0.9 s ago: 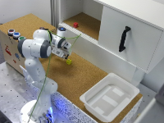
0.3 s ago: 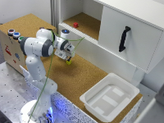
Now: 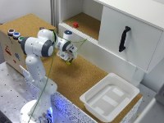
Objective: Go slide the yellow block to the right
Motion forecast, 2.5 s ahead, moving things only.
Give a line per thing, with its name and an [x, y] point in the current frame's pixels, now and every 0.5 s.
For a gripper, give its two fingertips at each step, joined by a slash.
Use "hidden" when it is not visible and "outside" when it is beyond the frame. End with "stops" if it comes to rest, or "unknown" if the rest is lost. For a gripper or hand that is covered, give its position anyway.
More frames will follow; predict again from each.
yellow block: [69, 62] [77, 66] [83, 70] stops
gripper: [68, 57]/[68, 57] [76, 61]/[76, 61] [82, 65]/[82, 65] [82, 62]/[82, 62] [83, 61]/[78, 57] [83, 61]/[77, 57]

